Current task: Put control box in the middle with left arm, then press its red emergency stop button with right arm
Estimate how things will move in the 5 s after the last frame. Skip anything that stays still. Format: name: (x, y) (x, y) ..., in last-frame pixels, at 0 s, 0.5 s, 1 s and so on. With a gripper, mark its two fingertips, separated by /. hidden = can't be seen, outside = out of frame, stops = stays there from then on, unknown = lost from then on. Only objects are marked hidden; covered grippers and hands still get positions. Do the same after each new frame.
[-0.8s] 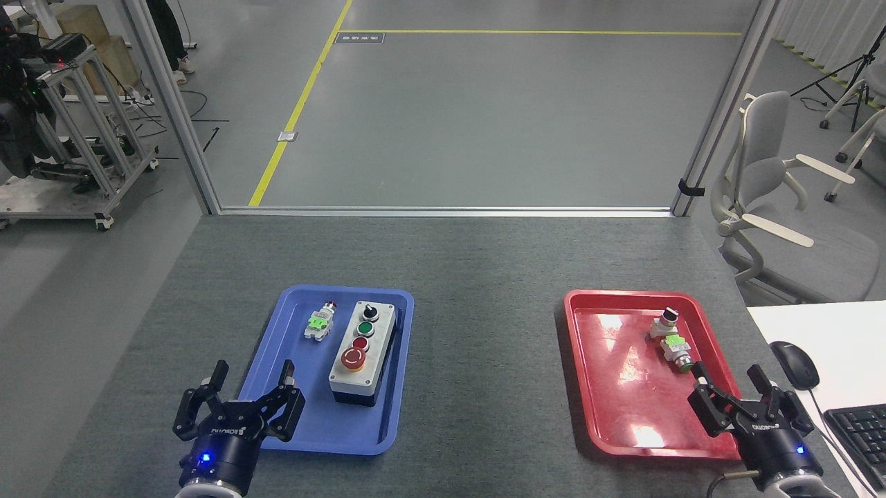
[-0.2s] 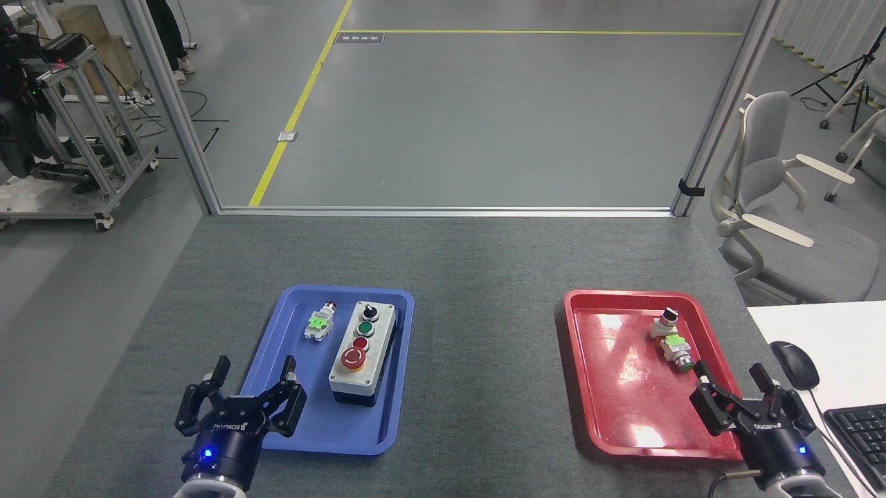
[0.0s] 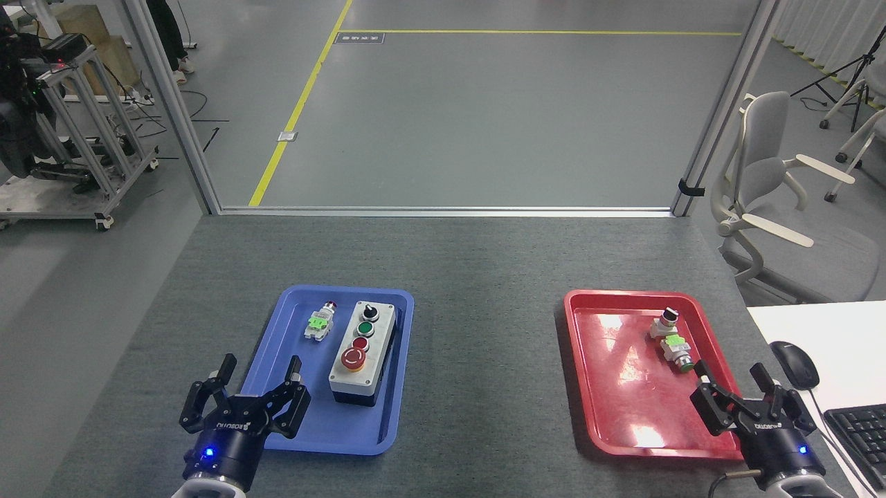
grey control box with buttons: (363, 353) (363, 353) (363, 353) (363, 353) (363, 353) (363, 353) (362, 352) (377, 339) (433, 335) (467, 356) (468, 376)
robot's left gripper: (233, 356)/(292, 356) (244, 363)/(303, 369) (283, 375)/(339, 383) (294, 375)/(348, 383) (313, 370)/(365, 380) (324, 370)/(374, 380) (338, 366)/(361, 370) (358, 359)/(358, 359) (434, 348)/(434, 348) (462, 381)/(462, 381) (437, 398)/(476, 407)

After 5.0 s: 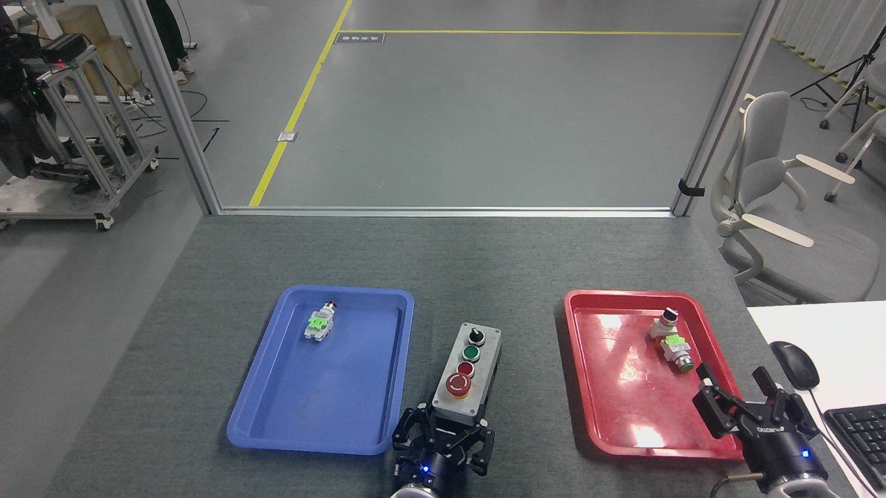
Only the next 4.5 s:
robot's left gripper: (434, 399)/(479, 409) (453, 394)/(506, 411) (343, 366)/(403, 376) (220, 339)/(279, 338) (173, 351)/(230, 347) (164, 355)/(221, 350) (164, 353)/(222, 350) (199, 373)/(254, 369) (204, 378)/(260, 372) (207, 380)/(262, 374)
robot's right gripper: (756, 369)/(704, 366) (754, 360)/(727, 358) (706, 319)/(706, 319) (508, 310)/(508, 310) (447, 362)/(447, 362) (458, 381)/(458, 381) (487, 377)/(447, 402) (612, 294)/(563, 299) (740, 377)/(691, 371) (753, 376)/(701, 367)

